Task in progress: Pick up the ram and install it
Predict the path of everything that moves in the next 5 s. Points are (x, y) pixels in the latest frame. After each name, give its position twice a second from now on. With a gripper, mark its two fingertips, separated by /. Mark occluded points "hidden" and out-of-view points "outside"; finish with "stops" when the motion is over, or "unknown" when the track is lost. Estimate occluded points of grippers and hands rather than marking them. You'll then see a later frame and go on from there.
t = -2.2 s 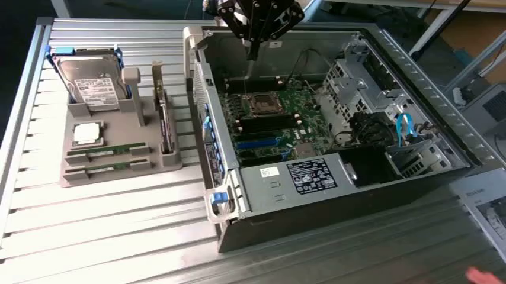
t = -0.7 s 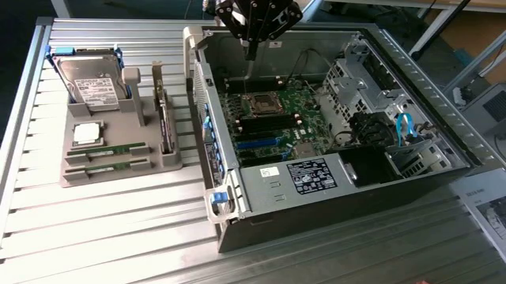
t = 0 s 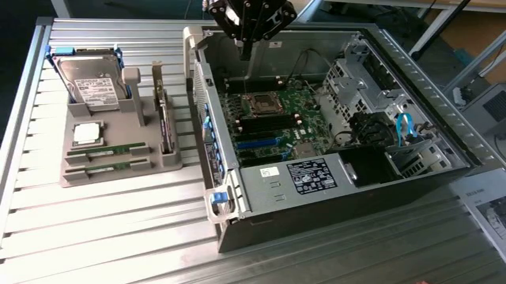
gripper: (228, 63)/(228, 63) (223, 63)/(223, 63) (220, 63)/(220, 63) (213, 63)/(213, 63) (208, 63)/(208, 63) (202, 64)/(201, 64) (196, 64)/(196, 64) (187, 64)/(187, 64) (179, 65)/(179, 65) (174, 65)/(174, 65) (169, 65)/(169, 65)

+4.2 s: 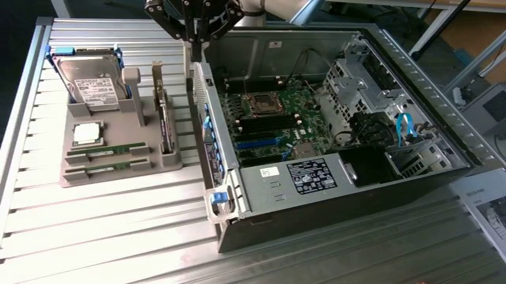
gripper: (177, 65)/(176, 65) (172, 65)/(172, 65) (164, 65)/(164, 65) (158, 65)/(158, 65) (152, 66)/(152, 66) (144, 66)/(143, 66) (136, 66)/(135, 66) (127, 67)/(127, 67) (122, 67)/(121, 67) (113, 67)/(113, 67) (105, 67)/(105, 67)

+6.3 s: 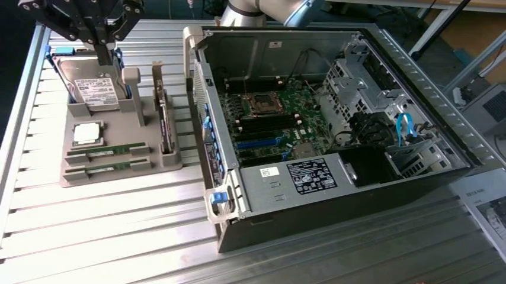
gripper: (82, 68)/(81, 68) (73, 68)/(73, 68) (67, 69)/(66, 69) (66, 69)/(66, 69) (66, 73)/(65, 73) (65, 79)/(65, 79) stops

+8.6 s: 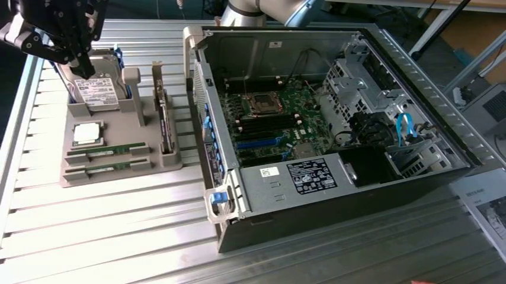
gripper: (58, 81)/(58, 81) (57, 82)/(57, 82) (57, 82)/(57, 83) (56, 83)/(56, 83) (56, 83)/(56, 83) (56, 84)/(56, 84) (56, 84)/(56, 84) (56, 84)/(56, 84) (56, 85)/(56, 85) (58, 88)/(58, 88) (59, 91)/(59, 91)

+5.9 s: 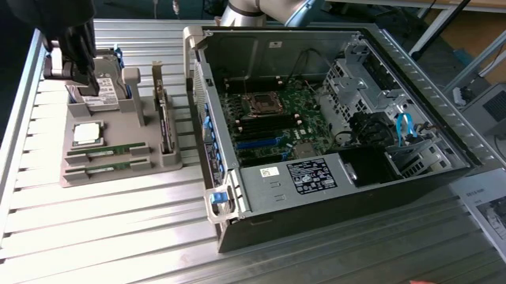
gripper: (64, 100)/(64, 100) (66, 104)/(66, 104) (67, 107)/(67, 107) (69, 111)/(69, 111) (71, 116)/(71, 116) (72, 120)/(72, 120) (74, 123)/(74, 123) (77, 128)/(77, 129) (77, 129)/(77, 129) (77, 127)/(76, 130) (78, 124)/(75, 134)

